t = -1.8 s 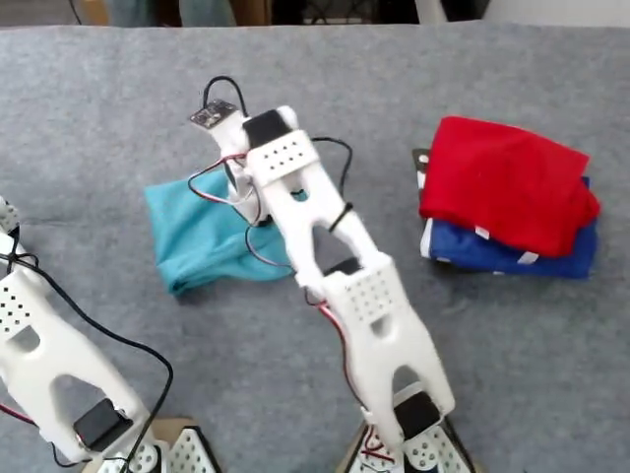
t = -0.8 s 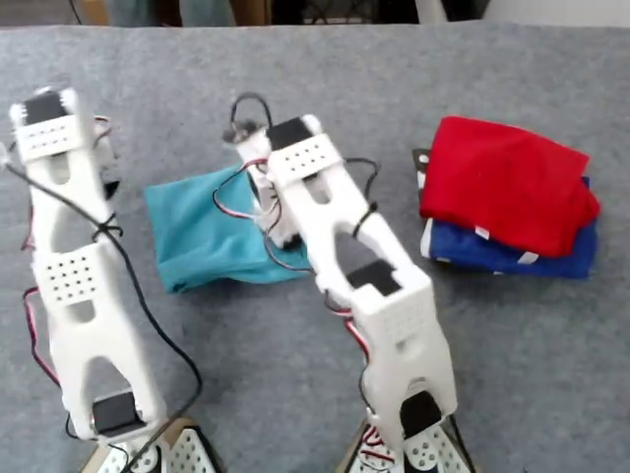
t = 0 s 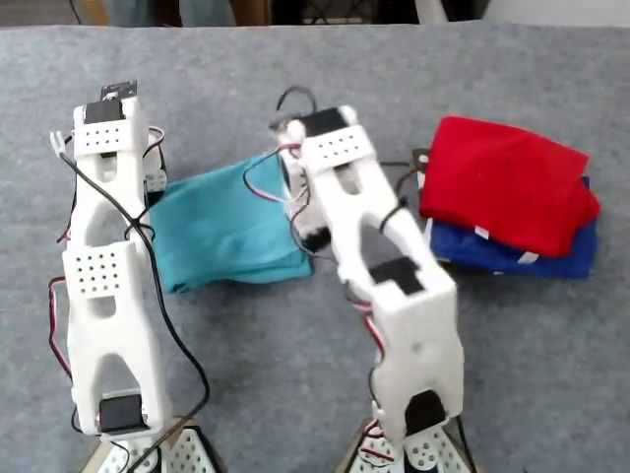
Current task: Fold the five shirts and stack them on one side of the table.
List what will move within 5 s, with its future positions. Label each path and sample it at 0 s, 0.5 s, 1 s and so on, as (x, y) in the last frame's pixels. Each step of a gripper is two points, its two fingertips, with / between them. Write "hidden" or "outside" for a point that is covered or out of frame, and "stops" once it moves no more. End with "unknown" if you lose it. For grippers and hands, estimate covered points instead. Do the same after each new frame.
teal folded shirt: (227, 224) (227, 224) (224, 220) (230, 212) (384, 123) (510, 168) (521, 174) stops
left gripper: (140, 213)/(149, 209) (77, 199)/(88, 194) (59, 195)/(69, 190) (59, 195)/(69, 190) (59, 195)/(69, 190) (59, 195)/(69, 190) (69, 207)/(77, 203) stops
right gripper: (315, 248)/(337, 227) (270, 241)/(313, 205) (262, 237)/(293, 206) (285, 211)/(296, 202) (418, 143)/(429, 140) (556, 189)/(568, 191) (583, 199)/(605, 206) (523, 162)/(554, 169) (507, 160)/(538, 167) (509, 173)/(539, 180) (511, 187)/(539, 193)

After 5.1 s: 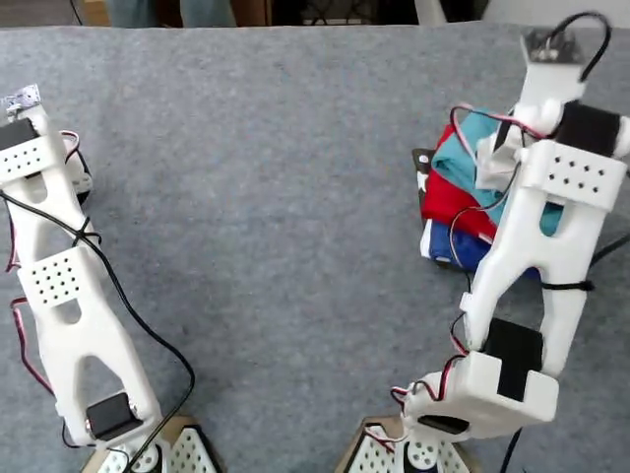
right gripper: (512, 189)/(539, 195) (538, 193)/(565, 201) (596, 180)/(618, 190) (578, 167)/(603, 177) (523, 196)/(556, 200) (568, 188)/(589, 196) (603, 180)/(617, 187) (583, 168)/(597, 173) (585, 193)/(596, 199) (540, 188)/(552, 192) (498, 204)/(512, 206)

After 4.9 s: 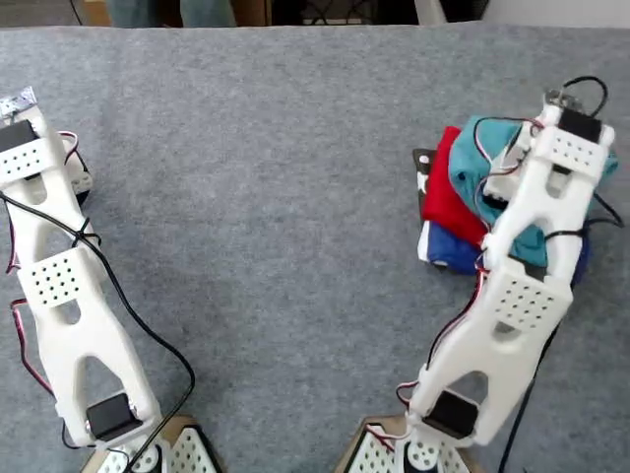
left gripper: (71, 210)/(79, 206) (59, 207)/(67, 202) (17, 203)/(25, 198) (41, 254)/(51, 250) (76, 301)/(85, 297) (116, 346)/(125, 343) (141, 372)/(150, 371) stops
right gripper: (497, 205)/(511, 207) (508, 199)/(522, 202) (528, 206)/(541, 210) (470, 302)/(482, 303) (440, 348)/(451, 348) (428, 361)/(438, 360) (421, 369)/(431, 368) stops

